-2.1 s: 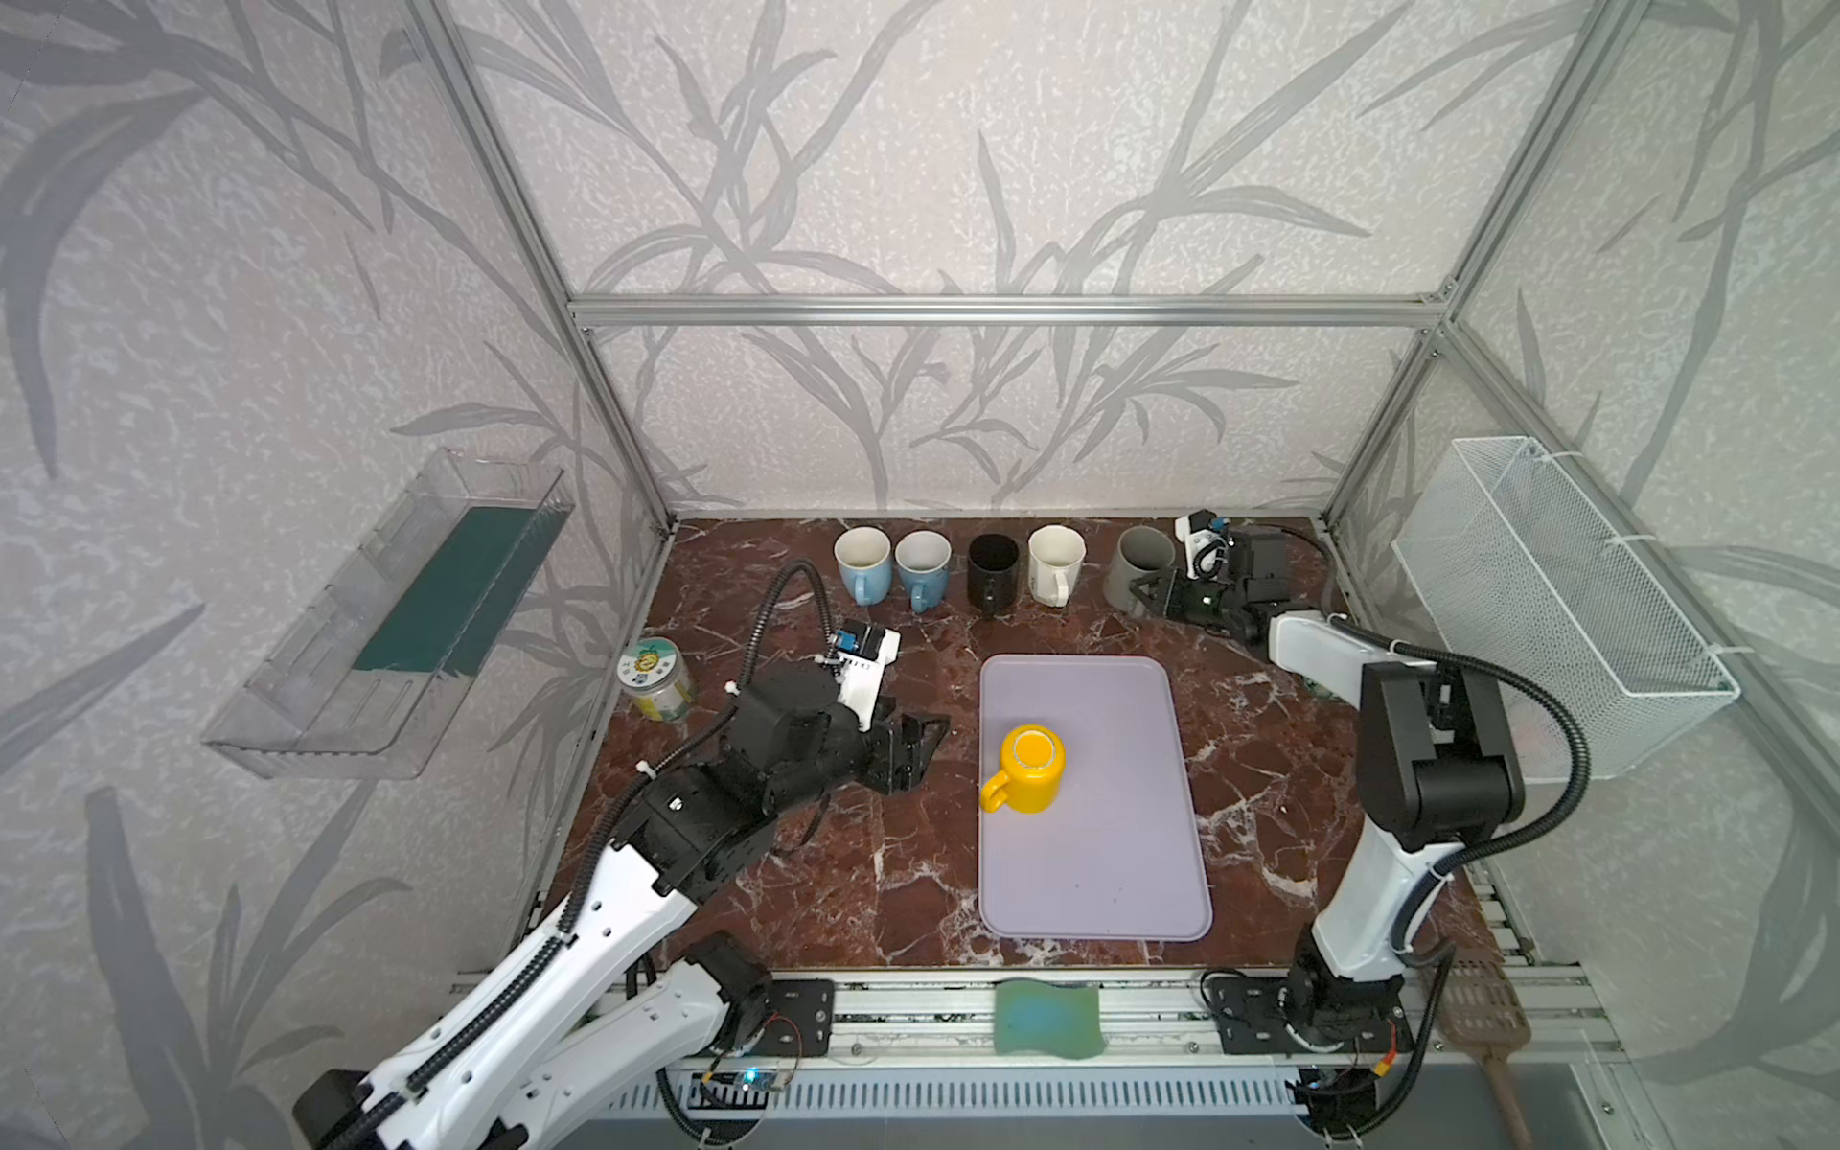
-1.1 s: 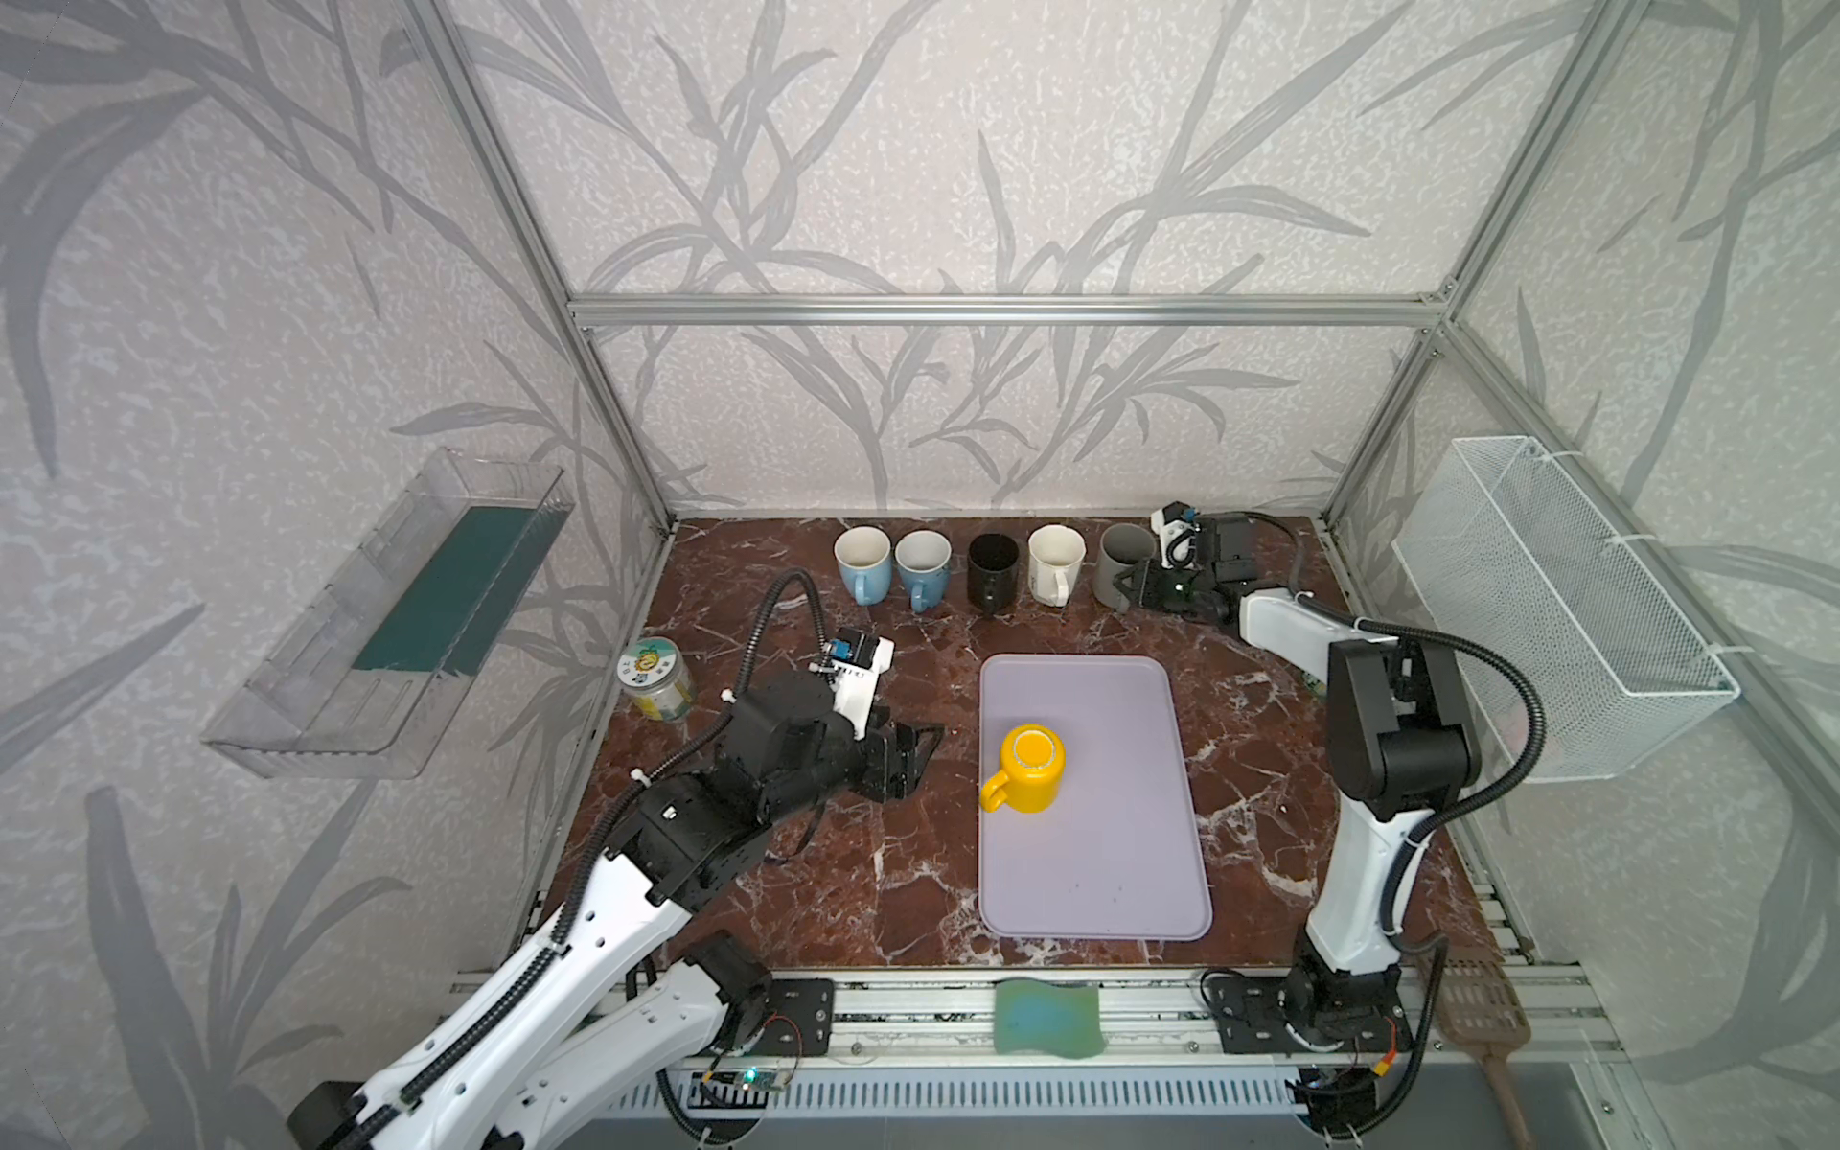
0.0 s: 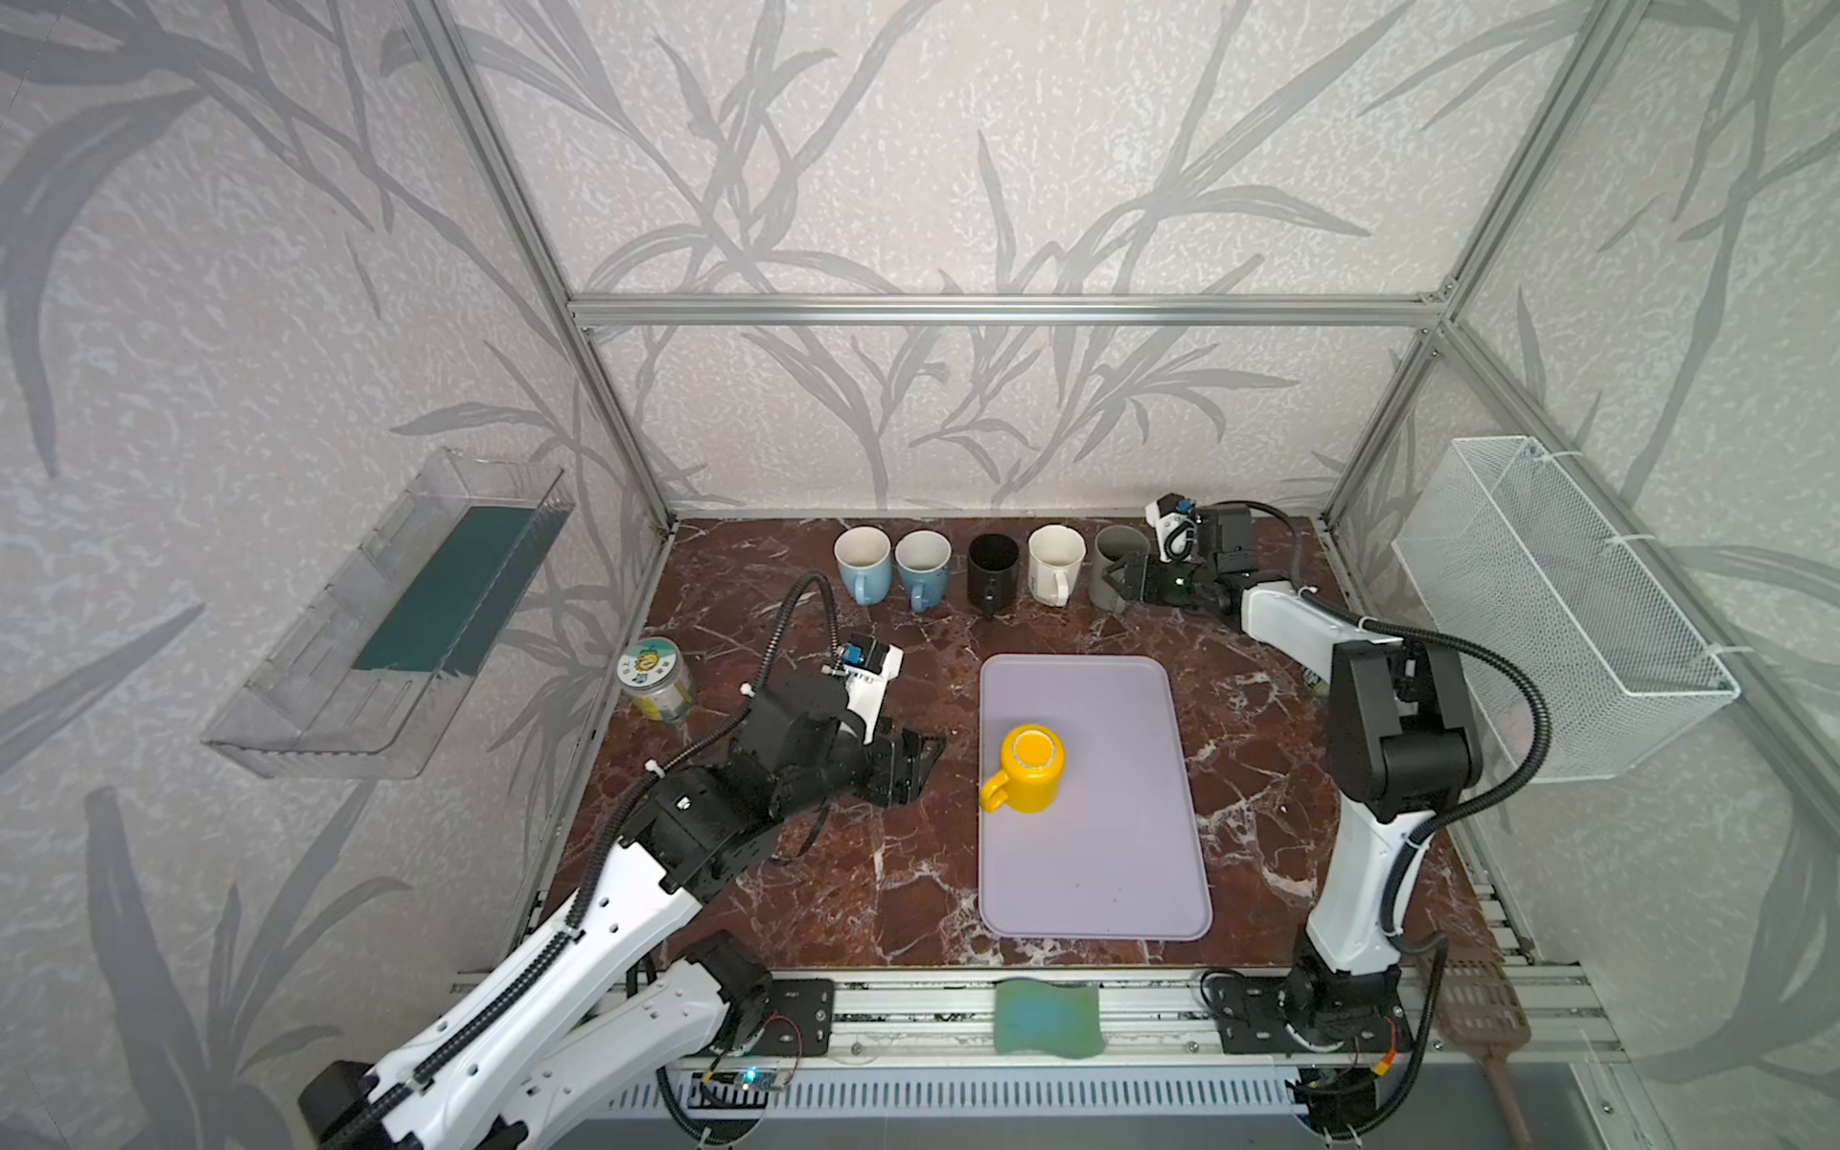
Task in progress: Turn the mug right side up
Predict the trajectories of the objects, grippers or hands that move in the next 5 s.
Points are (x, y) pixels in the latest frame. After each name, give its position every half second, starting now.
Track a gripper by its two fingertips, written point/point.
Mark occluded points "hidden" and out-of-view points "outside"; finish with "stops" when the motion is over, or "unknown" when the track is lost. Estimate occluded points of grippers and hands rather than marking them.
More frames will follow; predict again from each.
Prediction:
yellow mug: (1026, 768) (1026, 768) (1026, 768) (1026, 767) (1026, 765) (1030, 763) (1034, 762) (1037, 762) (1041, 754) (1046, 736) (1061, 698)
robot's left gripper: (894, 725)/(945, 742) (931, 763)/(978, 791) (946, 767)/(991, 800) (964, 767)/(1004, 801) (995, 775)/(1006, 785) (996, 774)/(1008, 785) (999, 776)/(1011, 788) (1003, 776)/(1011, 784) (1007, 771)/(1015, 779) (1014, 754)/(1023, 761) (1032, 714)/(1041, 719)
robot's right gripper: (1103, 572)/(1129, 576) (1126, 578)/(1156, 578) (1145, 636)/(1175, 637) (1146, 691)/(1175, 695) (1152, 695)/(1181, 698) (1153, 698)/(1182, 701) (1155, 699)/(1184, 702) (1156, 712)/(1185, 715) (1159, 727)/(1188, 729) (1148, 733)/(1172, 735) (1138, 735)/(1157, 737)

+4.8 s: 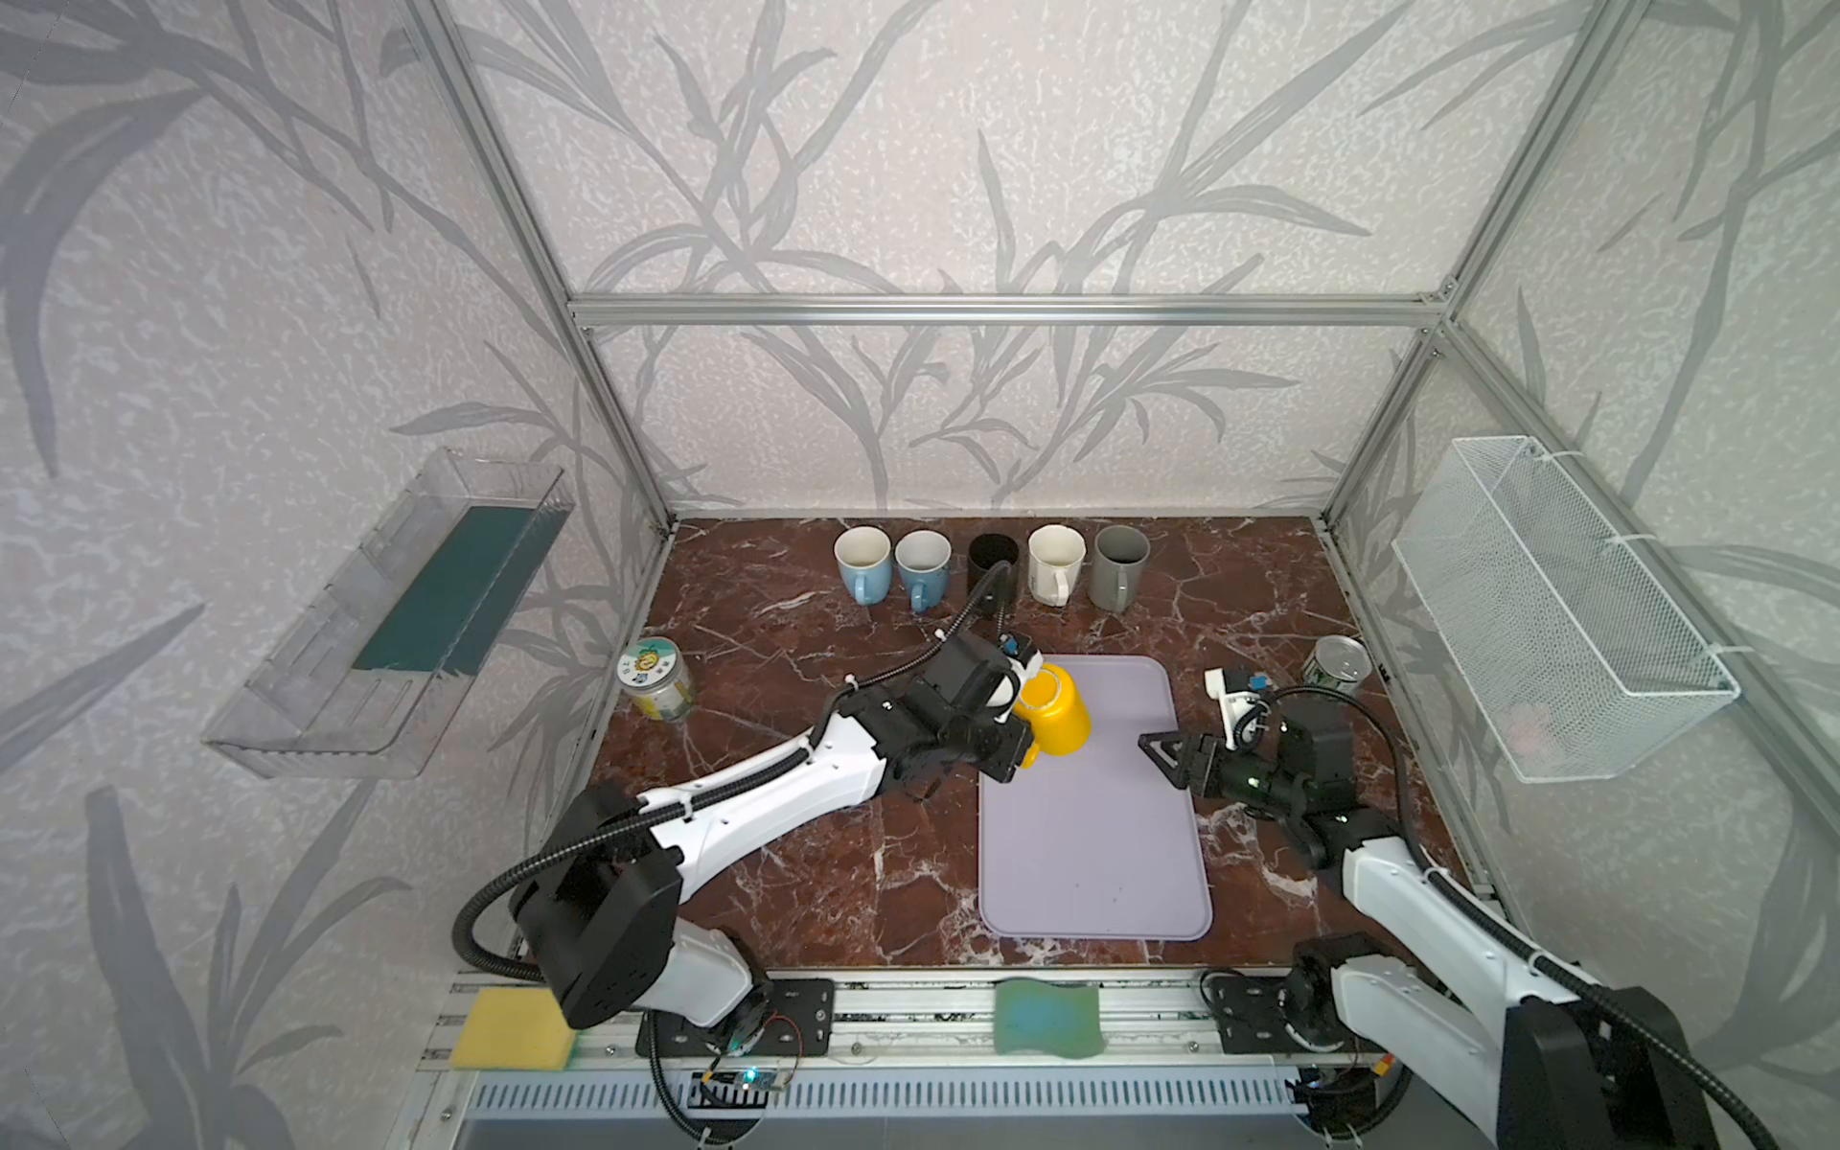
yellow mug: (1052, 713) (1077, 668) (1090, 634) (1090, 612) (1087, 601) (1081, 595) (1070, 591) (1059, 584) stops
robot's left gripper: (1021, 736)/(1030, 742) (1052, 695)/(1060, 698) (1064, 667)/(1070, 669) (1065, 651)/(1069, 654) (1063, 635)/(1066, 638) (1059, 634)/(1062, 637) (1051, 635)/(1053, 638) (1044, 629)/(1046, 632) (1043, 627)/(1044, 630) (1043, 629)/(1047, 644) (1043, 635)/(1051, 652)
robot's right gripper: (1140, 740)/(1161, 743) (1132, 725)/(1147, 725) (1106, 720)/(1116, 714) (1103, 690)/(1109, 683) (1107, 677)/(1110, 668) (1100, 655)/(1101, 643) (1072, 639)/(1072, 630) (1066, 629)/(1064, 624) stops

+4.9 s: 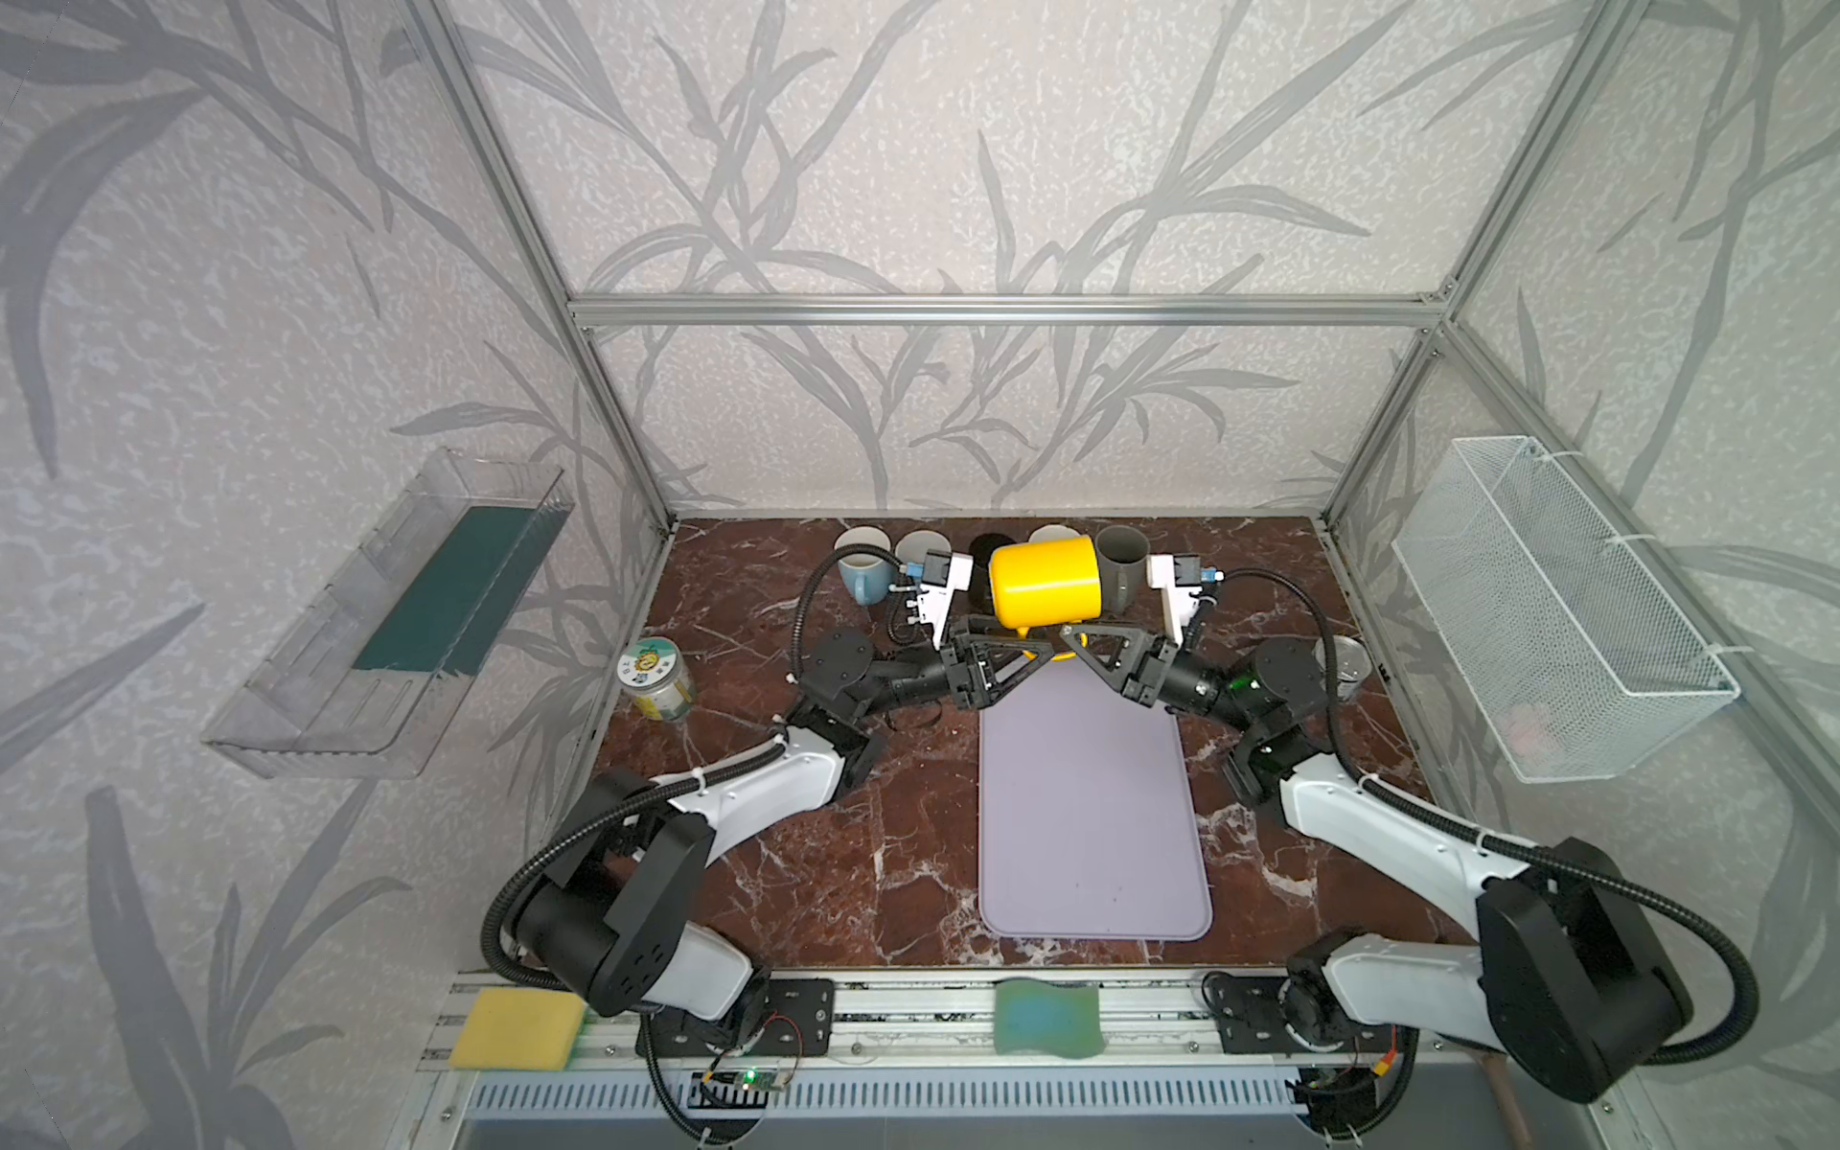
yellow mug: (1046, 586) (1050, 590) (1066, 600) (1106, 616) (1145, 619) (1168, 607) (1186, 594) (1197, 589) stops
robot's left gripper: (1044, 633)/(1050, 650) (1020, 639)/(1041, 656) (970, 647)/(1009, 661) (929, 658)/(977, 666) (924, 662)/(973, 671) (922, 669)/(971, 678) (920, 673)/(970, 682) (919, 683)/(969, 692) (911, 690)/(962, 700) (903, 698)/(955, 708) (909, 708)/(960, 719)
robot's right gripper: (1063, 627)/(1062, 624) (1069, 627)/(1069, 624) (1081, 639)/(1084, 637) (1121, 661)/(1127, 660) (1156, 658)/(1165, 658) (1179, 641)/(1189, 641) (1199, 620)/(1209, 620) (1206, 616)/(1218, 616) (1214, 606)/(1226, 607) (1210, 599)/(1222, 599) (1201, 598)/(1213, 599)

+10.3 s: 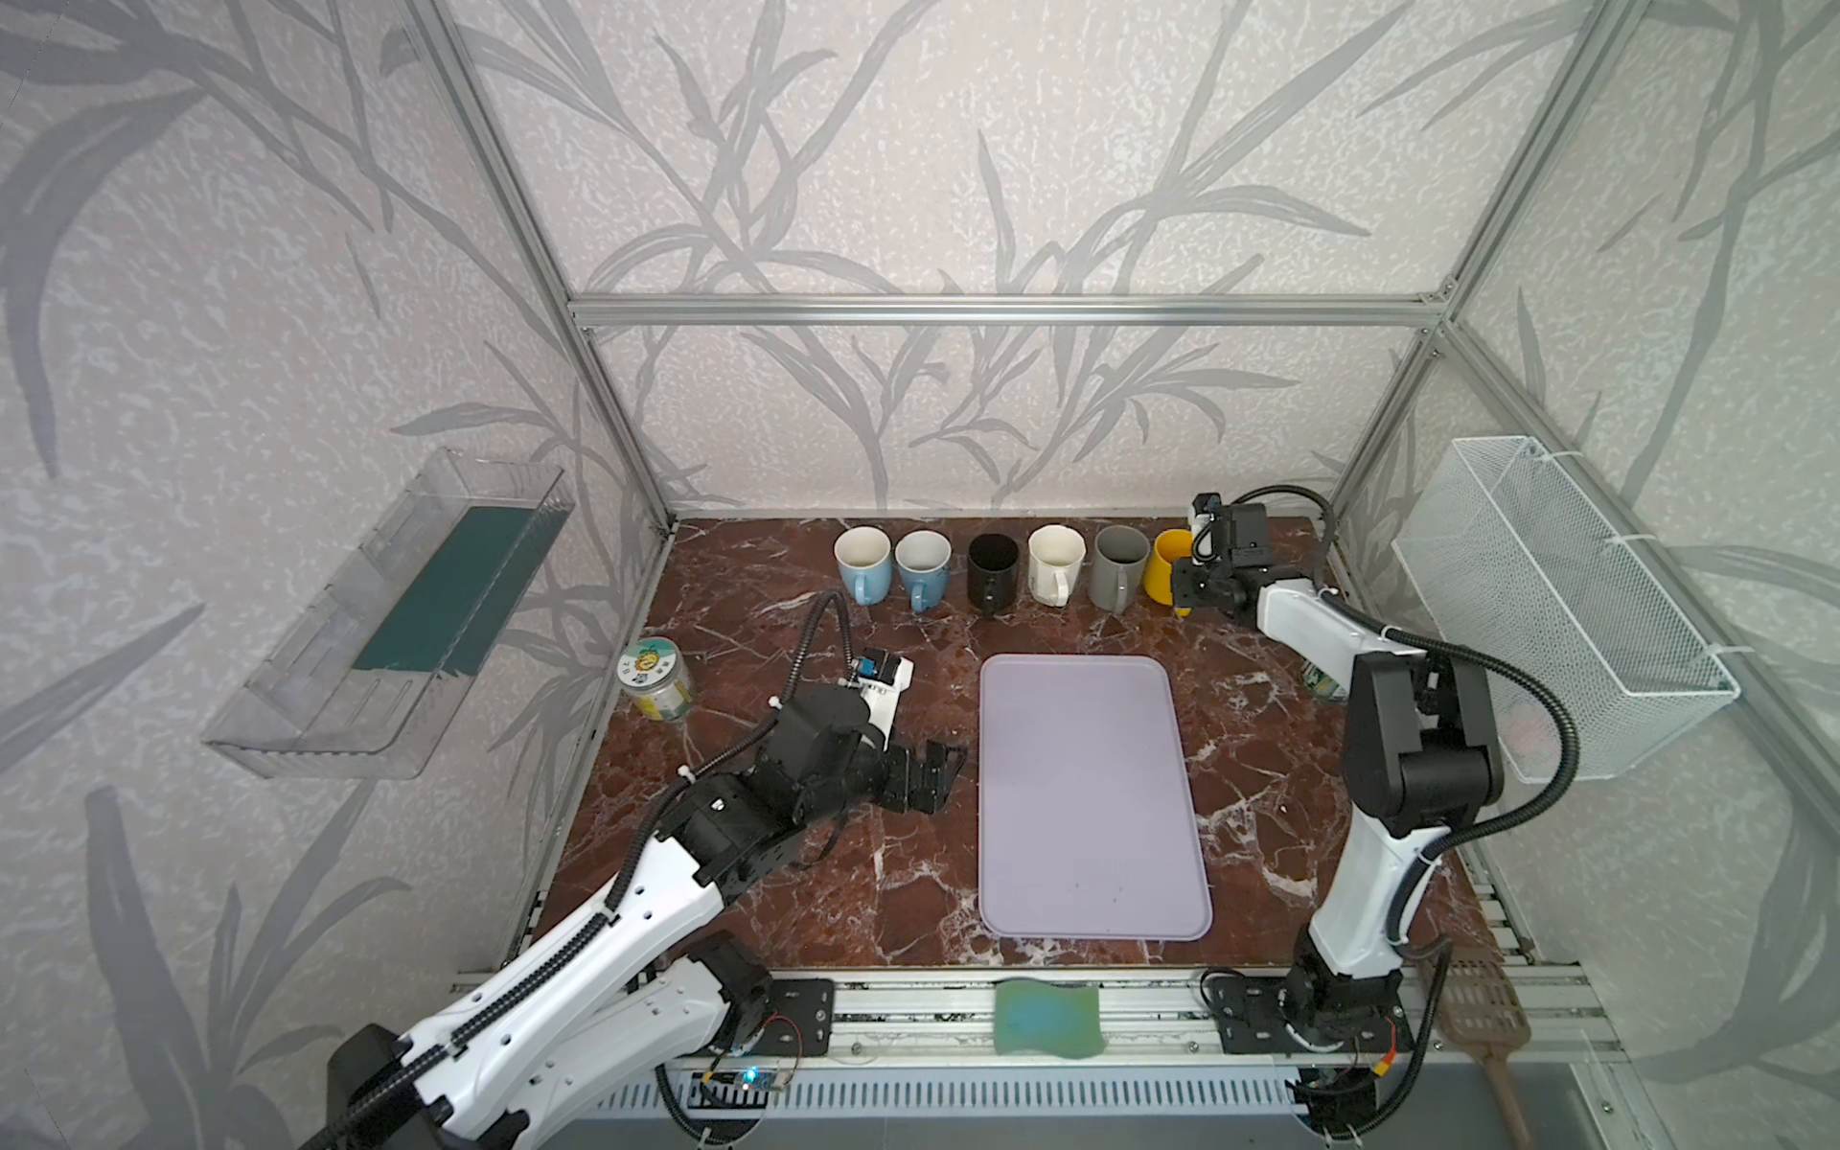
robot's left gripper: (897, 734)/(965, 753) (896, 732)/(964, 752) (878, 694)/(953, 715) (827, 649)/(910, 672) (736, 658)/(821, 656) (692, 693)/(770, 677) (705, 690)/(779, 673) (713, 685)/(785, 671) (703, 678)/(773, 660) stops
robot's right gripper: (1177, 576)/(1203, 574) (1182, 555)/(1230, 553) (1193, 574)/(1267, 573) (1219, 601)/(1298, 603) (1222, 625)/(1299, 628) (1231, 639)/(1305, 647) (1232, 647)/(1305, 655) (1216, 668)/(1285, 673) (1185, 676)/(1253, 671) stops

